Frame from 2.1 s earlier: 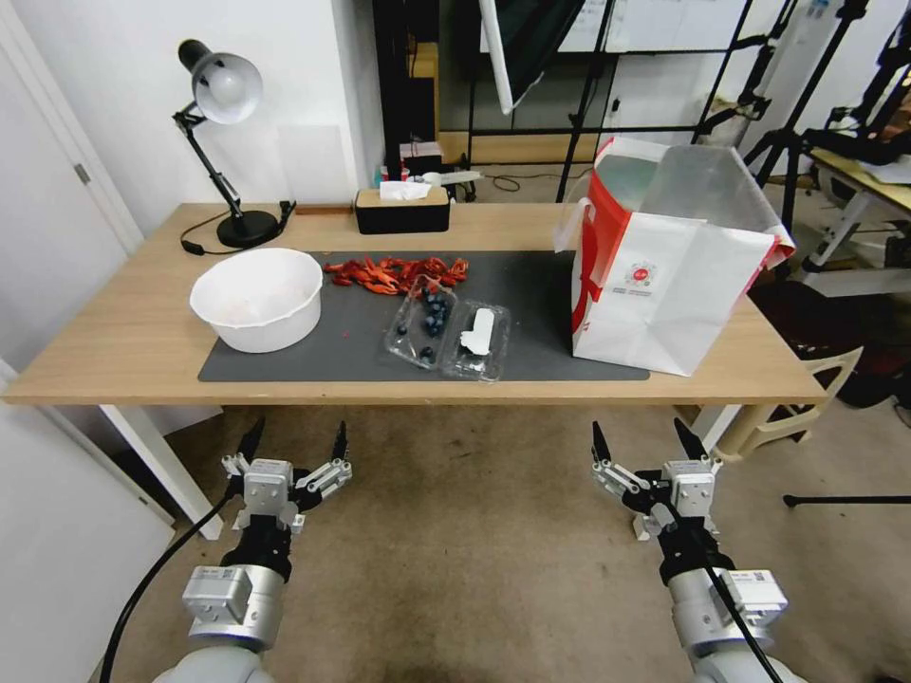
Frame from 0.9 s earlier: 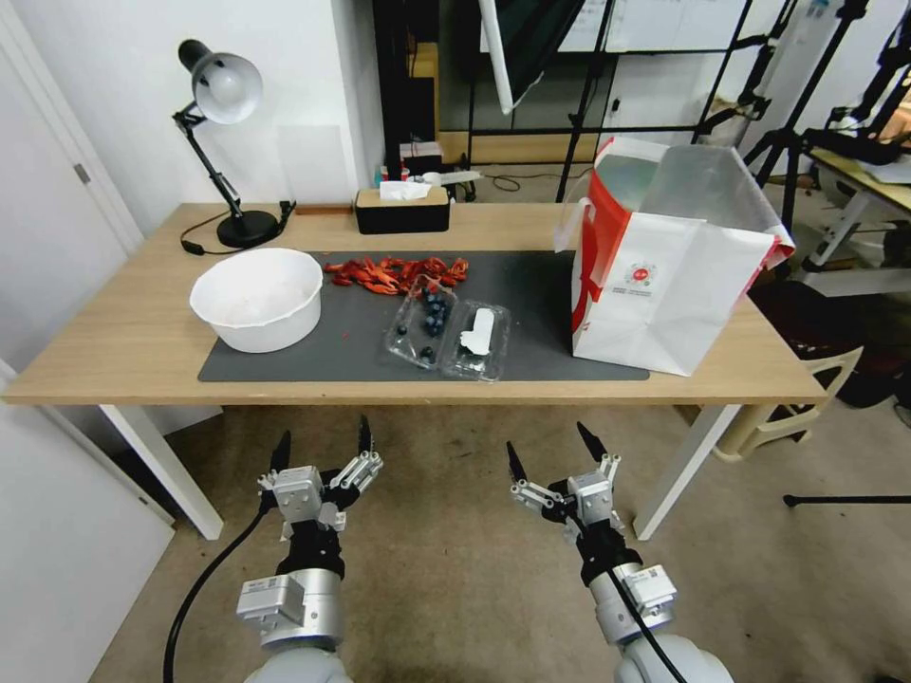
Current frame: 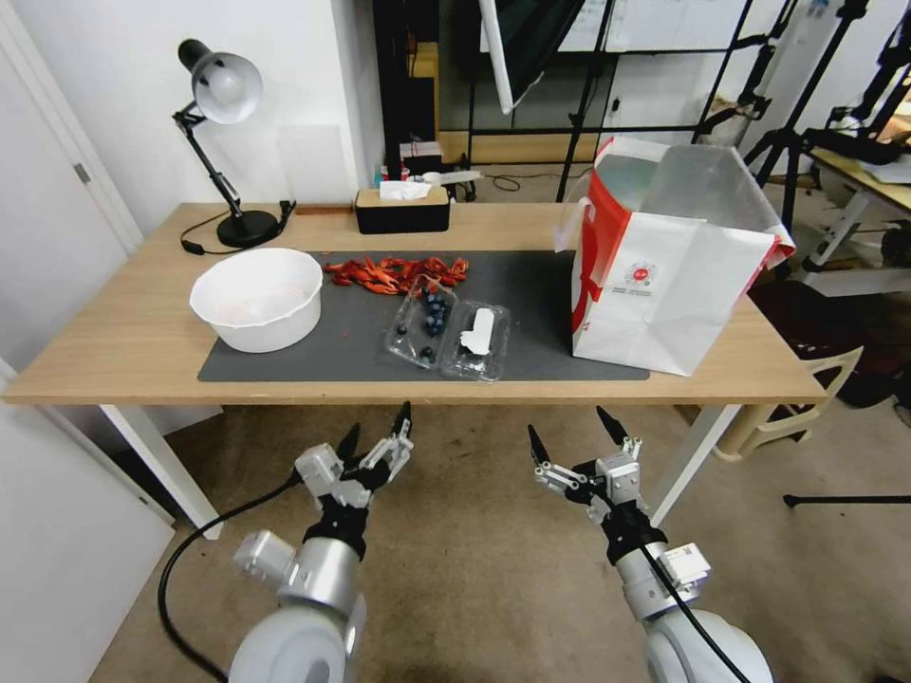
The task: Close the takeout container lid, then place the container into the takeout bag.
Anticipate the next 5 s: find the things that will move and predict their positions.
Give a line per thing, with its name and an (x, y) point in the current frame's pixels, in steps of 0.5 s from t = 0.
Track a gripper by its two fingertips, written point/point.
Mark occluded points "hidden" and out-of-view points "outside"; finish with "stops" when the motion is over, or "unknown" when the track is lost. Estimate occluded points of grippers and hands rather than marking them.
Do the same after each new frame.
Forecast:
robot's left gripper: (363, 424)/(408, 402) (401, 384)/(432, 356) (432, 380)/(462, 350) (441, 378)/(472, 347) (438, 373)/(468, 343) (442, 369)/(473, 339) (455, 358)/(485, 326) (480, 353)/(512, 322) (480, 355)/(511, 323) (479, 363)/(511, 330) (471, 371)/(502, 338)
robot's right gripper: (596, 410)/(530, 429) (605, 413)/(539, 436) (608, 421)/(542, 444) (617, 425)/(550, 445) (616, 427)/(550, 447) (619, 428)/(553, 448) (622, 436)/(556, 455) (623, 440)/(557, 459) (625, 442)/(559, 460) (618, 441)/(553, 460) (612, 440)/(547, 460)

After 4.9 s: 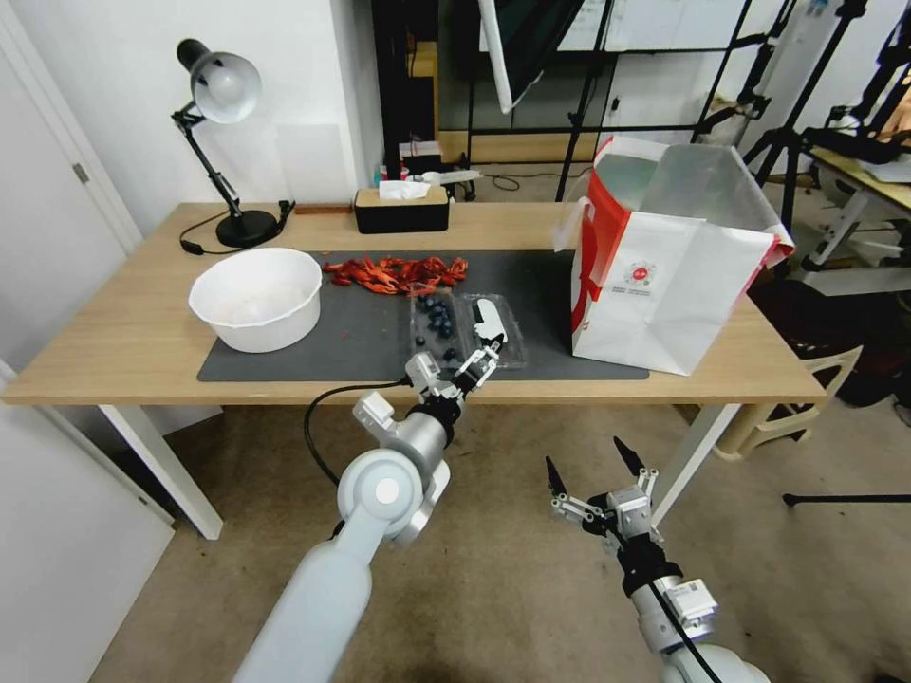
robot's left gripper: (472, 368)/(503, 336) (436, 379)/(473, 354) (345, 416)/(405, 417) (289, 451)/(355, 456) (286, 447)/(352, 454) (294, 440)/(357, 450) (279, 439)/(342, 447) stops
robot's right gripper: (613, 440)/(548, 460) (606, 438)/(541, 458) (616, 427)/(548, 447) (639, 431)/(569, 449) (614, 416)/(559, 410) (564, 374)/(555, 334) (509, 369)/(499, 326) (484, 370)/(471, 326) stops

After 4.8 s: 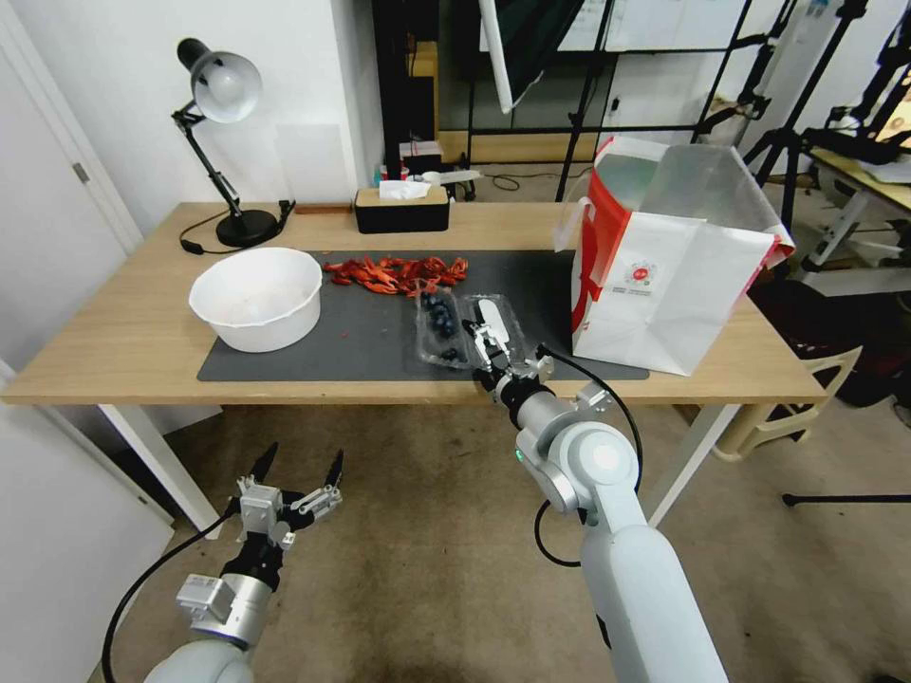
clear plastic takeout container: (470, 332) (470, 332) (465, 329) (449, 324) (438, 323) (434, 328) stops
robot's left gripper: (279, 444)/(342, 451) (278, 445)/(341, 452) (274, 447)/(338, 453) (270, 450)/(334, 456) (269, 453)/(333, 457) (273, 452)/(337, 456) (278, 444)/(341, 446) (291, 406)/(343, 394) (340, 358)/(372, 333) (365, 326)/(393, 299) (375, 337)/(406, 314)
robot's right gripper: (478, 371)/(465, 324) (476, 370)/(463, 323) (480, 361)/(467, 315) (496, 317)/(445, 305) (442, 320)/(398, 315) (432, 334)/(404, 300) (427, 335)/(411, 317) (427, 337)/(427, 337) (432, 342)/(432, 342) stops

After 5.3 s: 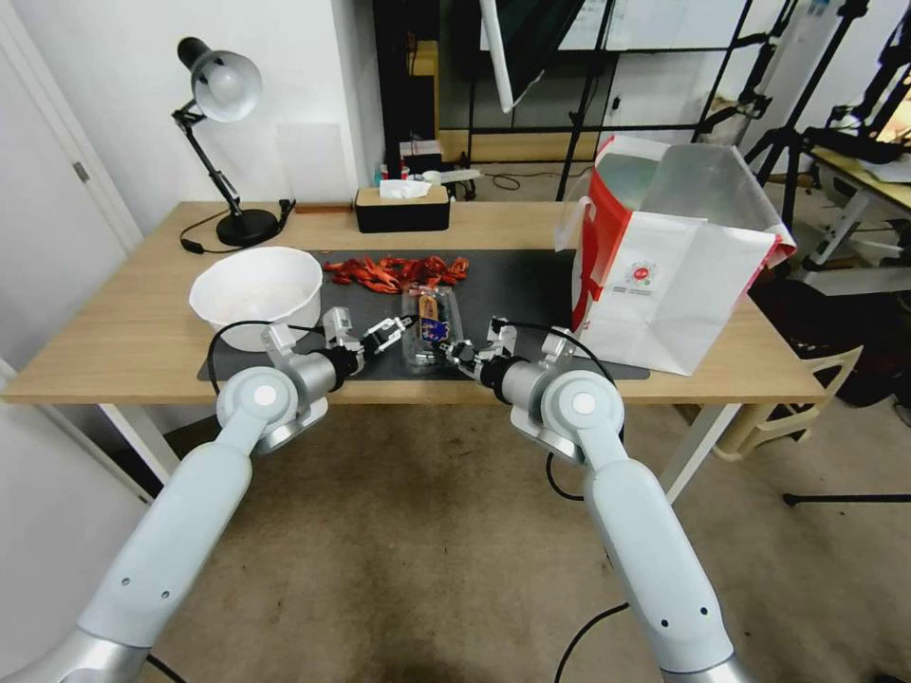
clear plastic takeout container: (433, 329) (433, 329) (435, 328) (439, 327) (442, 326) (434, 294) (445, 181) (531, 74) (662, 64) (728, 131) hidden
robot's left gripper: (379, 344)/(411, 319) (411, 340)/(438, 318) (426, 335)/(437, 326) (429, 331)/(429, 330) (428, 323)/(429, 323) (420, 297)/(420, 297) (399, 225)/(399, 225) (477, 98)/(478, 98) (640, 43)/(640, 43) (720, 135)/(720, 135) (697, 140)/(724, 148)
robot's right gripper: (437, 345)/(436, 345) (434, 347)/(434, 347) (434, 348)/(434, 347) (453, 341)/(452, 341) (559, 311)/(550, 312) (601, 345)/(556, 356) (603, 383)/(539, 398) (591, 403)/(528, 417) stops

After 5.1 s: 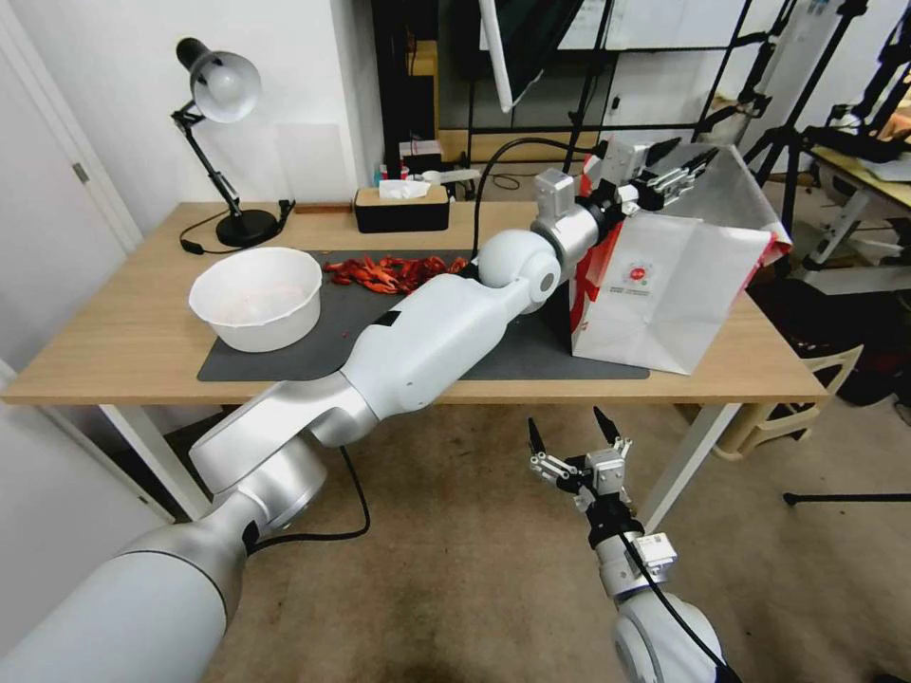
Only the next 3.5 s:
robot's left gripper: (688, 138)/(722, 147) (593, 136)/(656, 149) (466, 205)/(522, 216) (353, 310)/(410, 326) (293, 390)/(354, 398) (266, 419)/(330, 422) stops
robot's right gripper: (593, 409)/(530, 421) (595, 411)/(532, 423) (601, 406)/(537, 418) (604, 399)/(537, 414) (627, 392)/(558, 402) (628, 401)/(561, 407) stops

